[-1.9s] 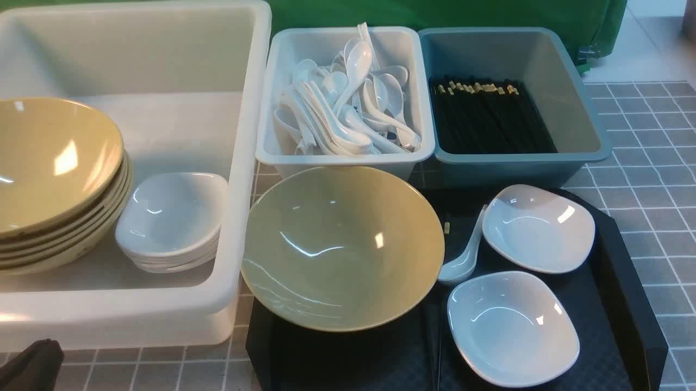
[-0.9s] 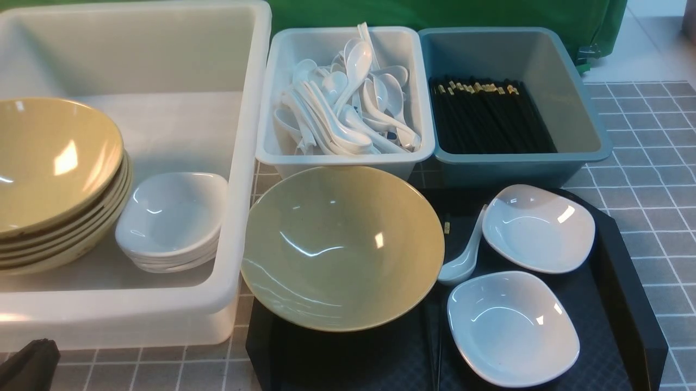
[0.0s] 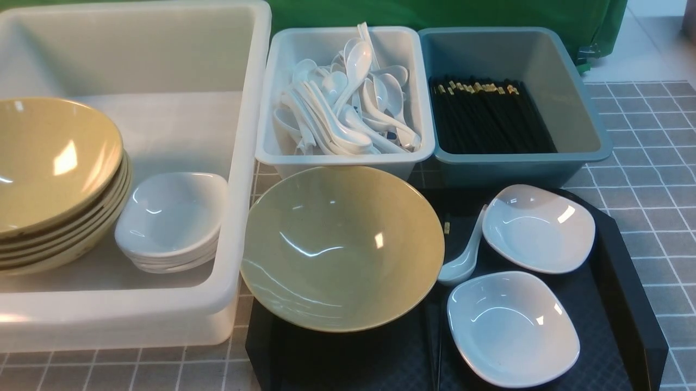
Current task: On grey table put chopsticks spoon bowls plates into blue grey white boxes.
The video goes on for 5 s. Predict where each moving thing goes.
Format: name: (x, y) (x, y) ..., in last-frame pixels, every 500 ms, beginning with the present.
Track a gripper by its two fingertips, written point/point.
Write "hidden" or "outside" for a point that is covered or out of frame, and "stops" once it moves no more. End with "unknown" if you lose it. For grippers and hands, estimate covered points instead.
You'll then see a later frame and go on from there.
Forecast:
large yellow bowl: (343, 249) (343, 249) (343, 249) (351, 258) (388, 292) (392, 286) (408, 243) (371, 155) (56, 59) (26, 156) (24, 156)
small white dish: (513, 328) (513, 328) (513, 328) (516, 329) (527, 331) (528, 331) (533, 333) (538, 335) stops
robot's left gripper: outside outside (244, 191)/(244, 191) (391, 304)/(391, 304) (416, 243)/(431, 254) (313, 239)/(342, 264) (326, 249)/(328, 250) (266, 91)/(267, 91) outside outside outside
robot's right gripper: outside outside outside outside outside outside outside outside outside (647, 345)/(692, 333) (574, 336)/(616, 336)

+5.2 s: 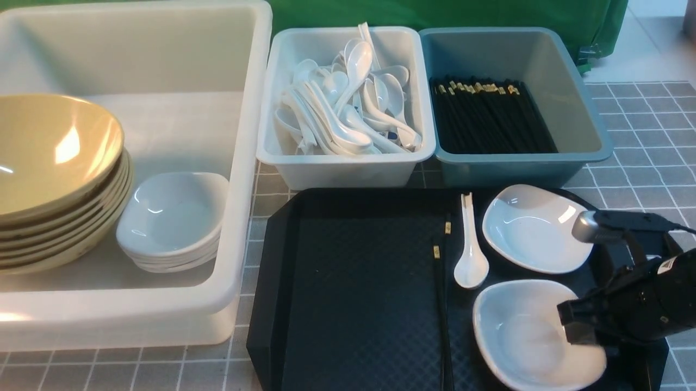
small white dish: (538, 335) (508, 230) (181, 161) (177, 195) (176, 209) (176, 209) (176, 209) (176, 209) (176, 209) (174, 213) (174, 214)
small white dish: (538, 228) (538, 228) (538, 228) (538, 228) (538, 228) (535, 237) (529, 252) (520, 250) (288, 74) (194, 186) (175, 205)
white soup spoon: (470, 247) hidden (469, 247) (469, 247) (468, 247) (464, 249) (461, 254) (452, 258) (438, 255) stops
black chopstick with gold band: (447, 307) (447, 307) (447, 307) (447, 307) (447, 307) (445, 307) (443, 307) (435, 306) (400, 304) stops
black chopstick with gold band: (443, 329) (443, 329) (443, 329) (443, 329) (443, 329) (442, 329) (442, 329) (433, 329) (382, 329) (365, 331) (361, 331)
robot's right gripper: (578, 341)/(594, 341) (532, 193)/(538, 192) (232, 132)/(239, 131) (234, 141)/(266, 132) (525, 203)/(536, 198) (497, 265)/(500, 264) (545, 237)/(576, 227) (560, 230)/(565, 229) (341, 89)/(345, 89) (226, 138)/(250, 133) (405, 237)/(436, 218)

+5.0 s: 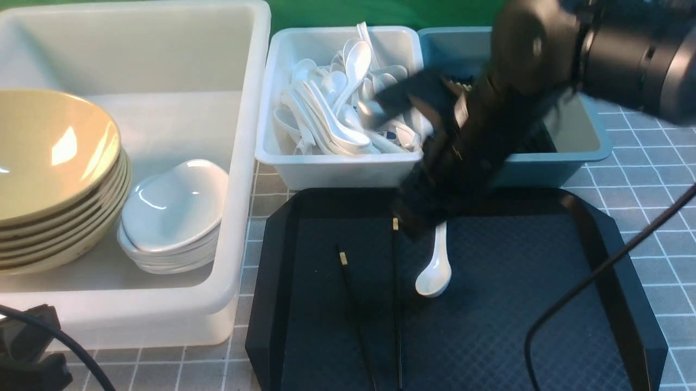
white soup spoon: (436, 255) (478, 252) (476, 260) (474, 269) (471, 279) stops
black chopstick with gold band: (398, 304) (398, 309) (398, 315) (398, 320) (398, 325) (418, 212) (480, 67) (479, 109) (478, 117) stops
black chopstick with gold band: (361, 331) (361, 331) (368, 330) (377, 328) (386, 326) (369, 302) (369, 302) (369, 302) (387, 266) (425, 124) (445, 102)
robot's right gripper: (405, 237)/(436, 218) (374, 320)/(408, 304) (344, 334)/(389, 310) (361, 330)/(384, 317) (375, 315)/(380, 311) (403, 207)/(408, 202) (472, 46)/(498, 43) (370, 272)/(389, 255) (355, 292)/(362, 286) (400, 118)/(403, 114) (490, 39)/(513, 32)

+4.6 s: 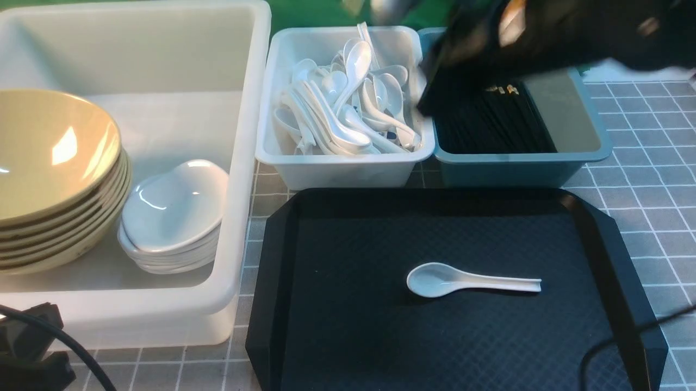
white soup spoon: (470, 281) (470, 280) (470, 279) (469, 285) (468, 293) (465, 282) (423, 171) (377, 59) (378, 70) (371, 70) (370, 70)
black chopstick with gold band: (433, 96) (448, 104) (463, 113) (469, 116) stops
robot's right gripper: (436, 36)/(440, 32) (493, 71)/(521, 63) (438, 292)/(457, 268) (425, 291)/(427, 289) (433, 259)/(439, 254) (435, 293)/(451, 281) (358, 81)/(367, 74) (360, 49)/(388, 32) outside (650, 264)/(654, 261) (653, 338)/(657, 335)

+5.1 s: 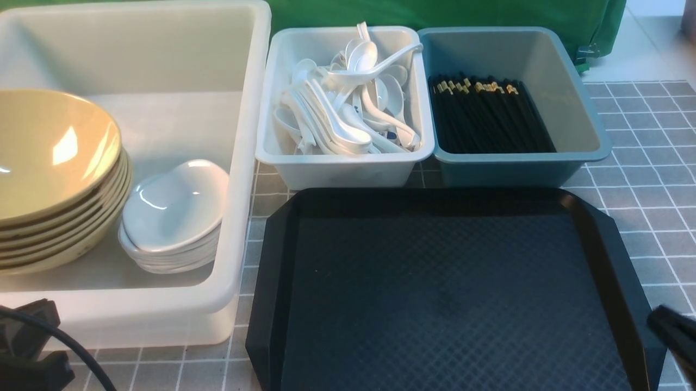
robot's left gripper: outside outside outside outside outside outside (14, 356)/(14, 356) outside outside outside outside
robot's right gripper: (669, 331)/(673, 328) outside outside stops

